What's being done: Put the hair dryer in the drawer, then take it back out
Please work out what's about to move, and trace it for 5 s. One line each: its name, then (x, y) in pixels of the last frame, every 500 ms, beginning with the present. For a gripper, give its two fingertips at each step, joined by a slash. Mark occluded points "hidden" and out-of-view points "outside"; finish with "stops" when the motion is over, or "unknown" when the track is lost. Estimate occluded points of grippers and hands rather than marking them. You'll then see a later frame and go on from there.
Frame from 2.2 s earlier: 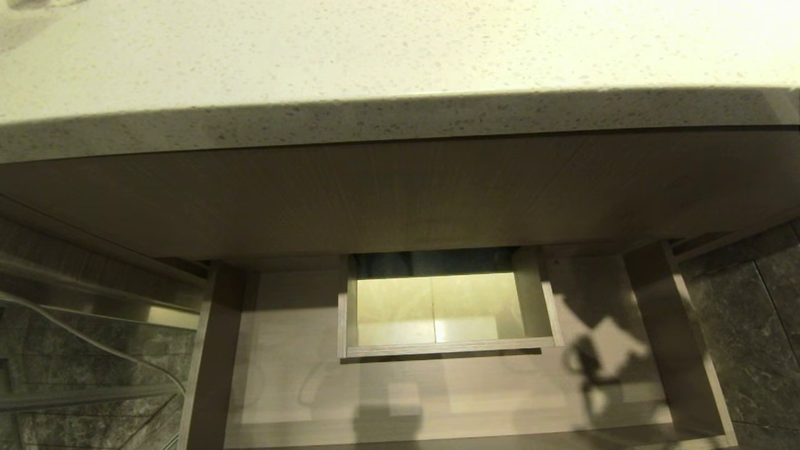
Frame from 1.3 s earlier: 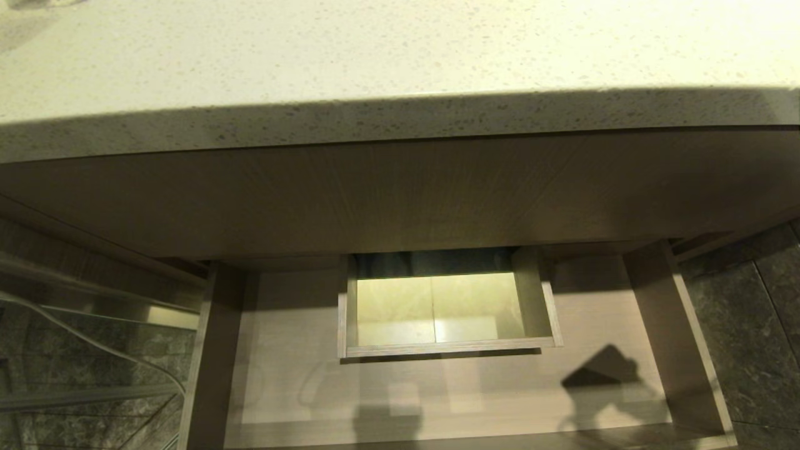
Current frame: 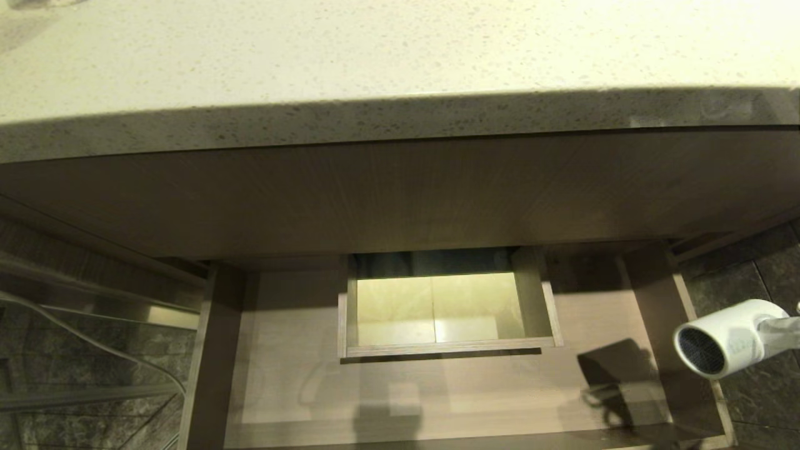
white hair dryer with cord: (748, 336) (732, 303) (698, 299) (663, 301) (639, 289) (636, 294) (632, 299) (631, 304) (628, 327) (623, 333) (621, 328)
robot's right gripper: outside outside outside (778, 274)/(780, 268) (736, 255)/(738, 249) (704, 236)/(705, 231) (708, 250)/(709, 245) (727, 279)/(728, 273) (729, 315)/(728, 309) (702, 311)/(702, 305) (687, 302)/(687, 297)

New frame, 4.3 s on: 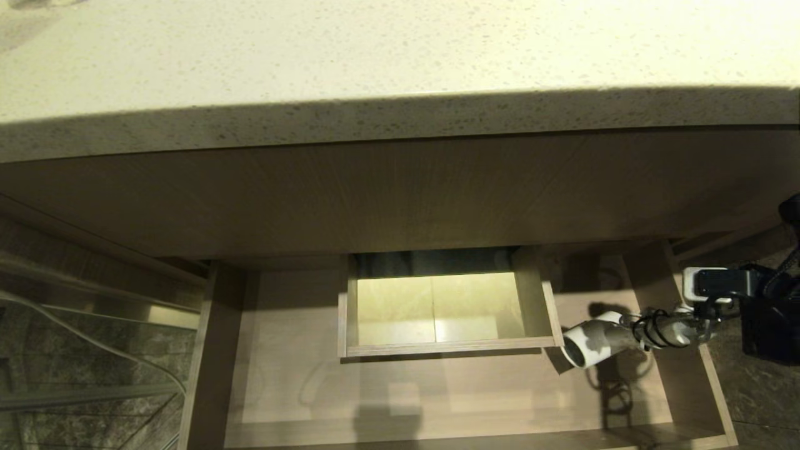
white hair dryer with cord: (624, 335) (622, 330) (620, 326) (623, 331) (627, 339) (636, 352) (645, 384) stops
robot's right gripper: (715, 318)/(715, 312) (690, 300)/(690, 295) (691, 308)/(691, 303) (699, 331)/(699, 303) (701, 335)/(702, 286) (739, 355)/(731, 291) (759, 369)/(750, 295) (772, 390)/(764, 312) (776, 369)/(773, 346) (777, 371)/(777, 370) (788, 389)/(788, 387)

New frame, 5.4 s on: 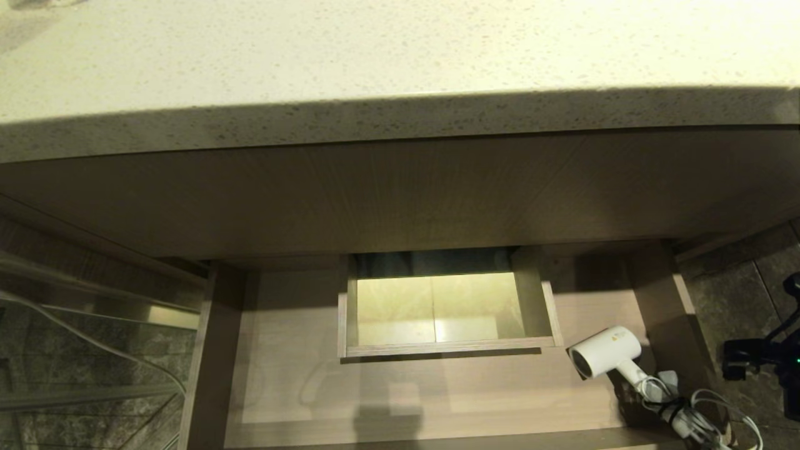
white hair dryer with cord: (645, 384) (645, 384) (645, 384) (645, 384) (645, 384) (645, 384) (644, 383) (640, 381) (627, 373) (615, 363) (612, 361)
robot's right gripper: (791, 401)/(791, 400) outside (796, 442)/(796, 440) (789, 438)/(789, 436) (782, 434)/(782, 432) (778, 437)/(778, 436) (775, 440)/(775, 438) (763, 440)/(763, 439) (735, 427)/(735, 425) (720, 414)/(720, 413) (726, 381)/(726, 380)

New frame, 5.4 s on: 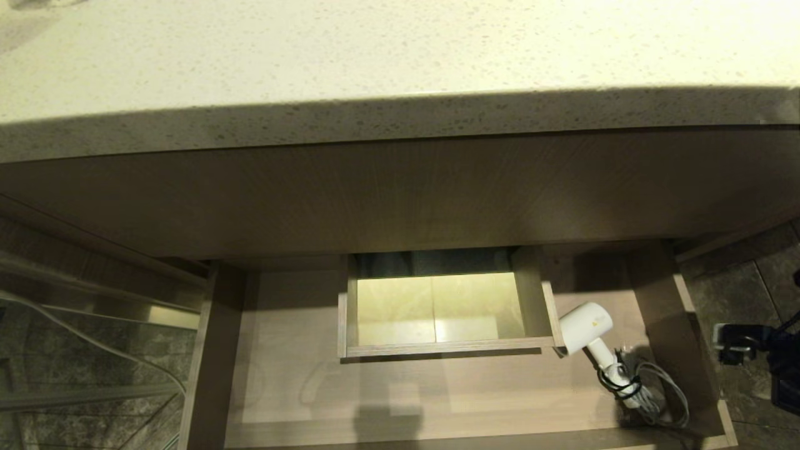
white hair dryer with cord: (612, 361) (612, 361) (612, 361) (612, 361) (612, 361) (612, 361) (612, 361) (611, 355) (607, 342) (602, 326) (595, 301)
wide wooden drawer: (452, 355) (452, 355) (452, 355) (452, 355) (452, 355) (452, 355) (452, 355) (452, 350) (451, 340) (450, 327) (447, 307)
robot's right gripper: (762, 386)/(762, 384) outside outside outside outside outside outside outside (790, 449)/(791, 448) (782, 413)/(783, 412) (766, 368)/(767, 367)

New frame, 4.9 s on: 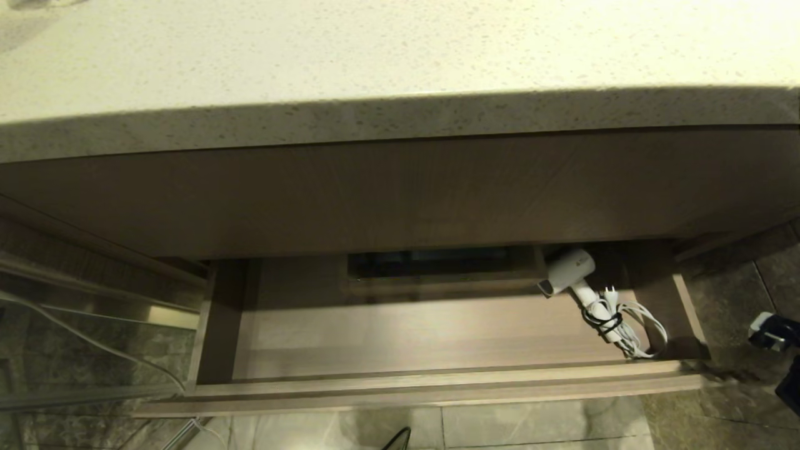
white hair dryer with cord: (595, 302) (592, 293) (595, 301) (603, 328) (610, 354) stops
wide wooden drawer: (448, 309) (446, 299) (448, 307) (450, 328) (452, 349) stops
robot's right gripper: (768, 377)/(769, 376) (759, 342)/(760, 341) (764, 388)/(765, 386) (757, 418)/(758, 417) (756, 428)/(757, 427) (755, 426)/(756, 424) outside/(787, 449) outside outside outside outside

